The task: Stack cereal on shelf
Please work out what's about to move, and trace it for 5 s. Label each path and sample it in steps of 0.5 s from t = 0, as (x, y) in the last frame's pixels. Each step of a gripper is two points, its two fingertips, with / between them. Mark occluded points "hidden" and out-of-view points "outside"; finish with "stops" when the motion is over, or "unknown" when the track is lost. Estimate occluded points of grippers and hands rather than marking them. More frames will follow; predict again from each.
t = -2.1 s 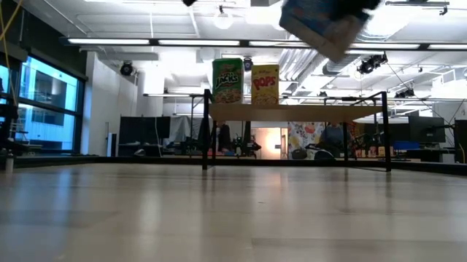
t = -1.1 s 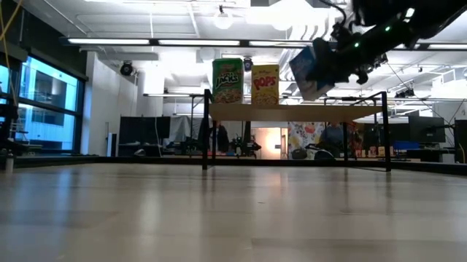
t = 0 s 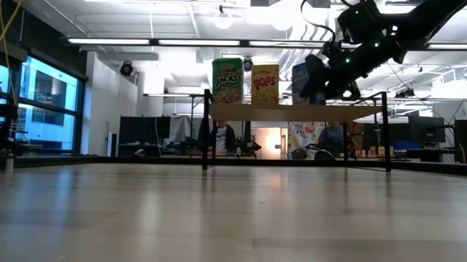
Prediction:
robot's right gripper: (300, 94)/(309, 99) (313, 81)/(324, 88) (326, 79)/(337, 86) (337, 40)/(344, 53) outside outside outside outside/(321, 14) stops

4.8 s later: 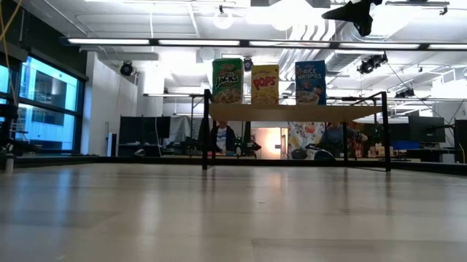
robot's right gripper: outside/(321, 15) outside/(321, 15) outside/(321, 16) outside/(321, 18) outside/(322, 19) outside/(322, 19) outside/(322, 19) outside/(322, 19) outside/(322, 19) outside/(322, 21) outside

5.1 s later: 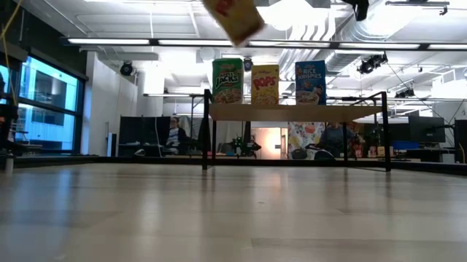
yellow Corn Pops box: (232, 11) (260, 57) (258, 68) (260, 71) (263, 73) (264, 75) (265, 77) stops
robot's left gripper: outside (258, 47)/(259, 46) (258, 58)/(259, 59) (260, 60)/(261, 61) (265, 57)/(267, 59) (266, 54)/(268, 57) (266, 54)/(268, 58) (265, 54)/(268, 58) (267, 48)/(270, 52) outside outside

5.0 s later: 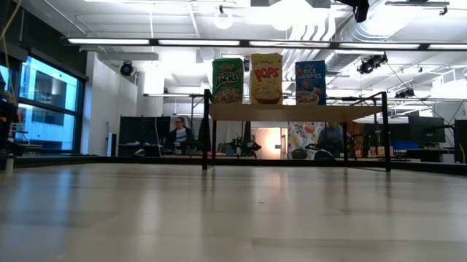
robot's left gripper: outside outside outside outside outside outside outside outside outside outside (81, 12)/outside
robot's right gripper: outside outside outside outside outside outside/(323, 9) outside/(323, 10) outside/(324, 13) outside/(324, 15) outside/(324, 15) outside/(318, 11)

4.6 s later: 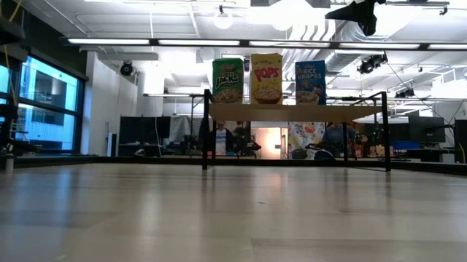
blue Rice Krispies box: hidden (120, 15) (193, 10) (204, 21) (216, 21) (228, 14) (246, 11) (289, 25) (332, 40) (333, 57) (327, 68)
robot's left gripper: outside (117, 9)/outside (186, 8)/outside (206, 24)/(206, 12) (210, 26)/(210, 15) (230, 9)/outside (229, 7)/outside outside outside outside outside
robot's right gripper: outside/(324, 15) outside outside (234, 6)/(234, 35) outside/(232, 23) (236, 1)/(234, 31) (238, 11)/(236, 27) (335, 68)/(330, 77) (336, 44)/(336, 55) (326, 63)/(330, 70) (320, 75)/(325, 80)

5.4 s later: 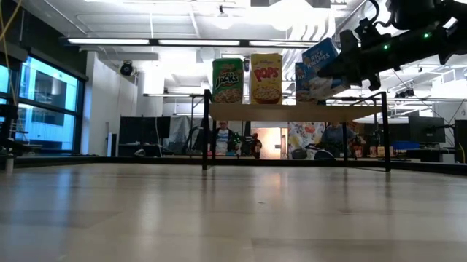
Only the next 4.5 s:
blue Rice Krispies box: (326, 69) (324, 71) (322, 73) (328, 75) (332, 76) (331, 76) (331, 76) (329, 76) (321, 77) (312, 77)
robot's right gripper: (319, 74)/(323, 78) (318, 76)/(322, 79) (316, 81)/(321, 84) (314, 79)/(320, 84) (315, 82)/(323, 87) (312, 72)/(320, 77) (311, 65)/(319, 69) (310, 64)/(314, 67) (299, 59)/(302, 61) (291, 69)/(294, 70)

